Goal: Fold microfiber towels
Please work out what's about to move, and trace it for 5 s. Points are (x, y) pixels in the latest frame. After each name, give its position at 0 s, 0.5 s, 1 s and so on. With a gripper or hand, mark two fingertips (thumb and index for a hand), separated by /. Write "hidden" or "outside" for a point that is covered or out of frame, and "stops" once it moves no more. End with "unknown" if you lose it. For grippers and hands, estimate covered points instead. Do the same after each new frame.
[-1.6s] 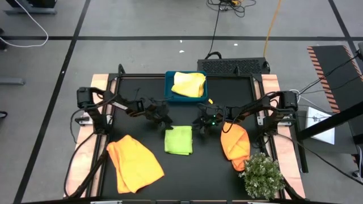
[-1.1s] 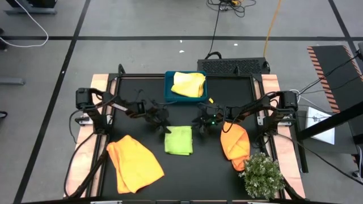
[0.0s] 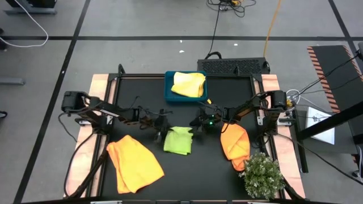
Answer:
green microfiber towel: (178, 141) (177, 140) (177, 140) (178, 136) (181, 124) (185, 109) (185, 98) (188, 93) (188, 90) (192, 88) (191, 86)
left gripper: (173, 130)/(170, 138) (172, 130)/(171, 135) (172, 130)/(171, 133) (171, 127)/(171, 128) (172, 119)/(172, 120) (174, 104)/(174, 105) (176, 90)/(176, 91) (178, 86)/(178, 87) (177, 81)/(177, 83) (174, 78)/(174, 80) (177, 76)/(178, 83)
right gripper: (189, 124)/(189, 131) (188, 125)/(188, 133) (187, 127)/(187, 135) (187, 125)/(188, 132) (191, 118)/(191, 121) (195, 103)/(195, 104) (196, 91)/(196, 92) (197, 87)/(197, 88) (197, 85)/(197, 86) stops

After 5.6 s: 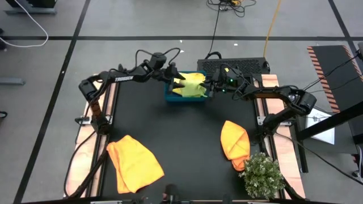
left gripper: (185, 79)/(185, 86) (185, 82)/(185, 85) (183, 83)/(183, 85) (180, 83)/(179, 84) (177, 83)/(176, 85) (178, 86)/(178, 87) (179, 81)/(178, 83) (177, 76)/(176, 83) (175, 71)/(175, 80) (169, 87)/(169, 93) (164, 104)/(164, 109)
right gripper: (199, 83)/(199, 84) (199, 84)/(199, 85) (198, 85)/(198, 86) (197, 86)/(197, 87) (196, 88)/(196, 89) (197, 89)/(197, 90) (198, 84)/(198, 85) (199, 81)/(200, 87) (201, 77)/(201, 84) (208, 89)/(207, 95) (217, 100)/(217, 108)
hand on the left: (163, 201)/(164, 194) outside outside outside outside outside (145, 202)/(150, 195) (143, 200)/(150, 191) outside outside outside

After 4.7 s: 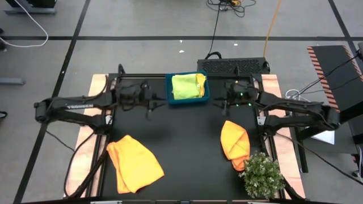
orange microfiber towel: (235, 144) (235, 144) (235, 144) (235, 144) (231, 141) (218, 128) (208, 120) (203, 115) (199, 114) (197, 116) (195, 118)
left gripper: (166, 99)/(166, 104) (163, 107)/(162, 112) (160, 114)/(159, 118) (160, 118)/(159, 122) (165, 121)/(164, 126) (181, 118)/(182, 126) (193, 112)/(195, 122) (191, 113)/(193, 123) (190, 116)/(193, 126) (185, 117)/(187, 125) (177, 119)/(178, 122)
right gripper: (213, 99)/(213, 104) (220, 101)/(220, 110) (226, 106)/(226, 116) (224, 118)/(225, 122) (218, 119)/(218, 120) (204, 109)/(204, 110) (199, 102)/(199, 103) (200, 97)/(200, 98) (203, 95)/(203, 97) (204, 97)/(204, 98) (205, 99)/(205, 100)

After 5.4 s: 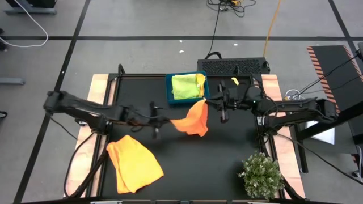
orange microfiber towel: (193, 120) (189, 127) (184, 135) (182, 131) (181, 120) (181, 130) (180, 141) (183, 140) (187, 131) (190, 129) (190, 135)
left gripper: (171, 120)/(171, 121) (160, 120)/(160, 121) (149, 120)/(149, 121) (146, 114)/(146, 115) (150, 103)/(150, 104) (149, 111)/(149, 112) (148, 118)/(148, 119) (152, 116)/(152, 117) (158, 108)/(158, 109) (163, 109)/(163, 110) (166, 126)/(166, 127)
right gripper: (205, 100)/(205, 102) (211, 109)/(211, 111) (216, 117)/(216, 119) (214, 114)/(214, 116) (208, 103)/(208, 104) (211, 109)/(211, 111) (213, 116)/(213, 117) (214, 113)/(214, 114) (214, 103)/(214, 104) (214, 103)/(214, 104) (213, 117)/(214, 118)

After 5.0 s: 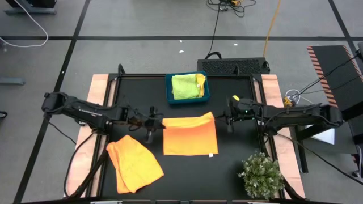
left gripper: (166, 126)/(166, 127) (166, 133)/(166, 134) (166, 139)/(166, 140) (167, 139)/(166, 143) (169, 135)/(169, 139) (173, 131)/(172, 135) (176, 130)/(175, 133) (180, 129)/(180, 132) (193, 122)/(193, 129) (202, 118)/(203, 127) (205, 121)/(205, 129)
right gripper: (213, 117)/(214, 118) (215, 126)/(216, 127) (217, 134)/(218, 135) (217, 133)/(217, 135) (215, 124)/(215, 128) (214, 118)/(213, 123) (213, 120)/(211, 125) (212, 121)/(211, 124) (208, 123)/(208, 124) (205, 124)/(205, 125) (205, 126)/(205, 127)

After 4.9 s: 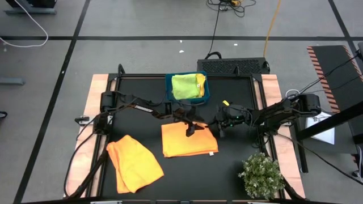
orange microfiber towel: (188, 139) (188, 139) (188, 139) (188, 139) (188, 138) (188, 137) (187, 135) (187, 133) stops
left gripper: (205, 121)/(205, 129) (205, 123)/(205, 130) (205, 127)/(204, 129) (204, 127)/(204, 128) (203, 125)/(202, 126) (202, 124)/(202, 125) (202, 122)/(201, 123) (201, 119)/(200, 120) stops
right gripper: (205, 126)/(205, 127) (204, 126)/(204, 127) (204, 125)/(205, 127) (206, 126)/(206, 131) (210, 130)/(208, 138) (214, 134)/(211, 142) (215, 135)/(212, 142) (215, 134)/(212, 141) (215, 134)/(211, 140) (213, 133)/(208, 141) (210, 135)/(210, 137)

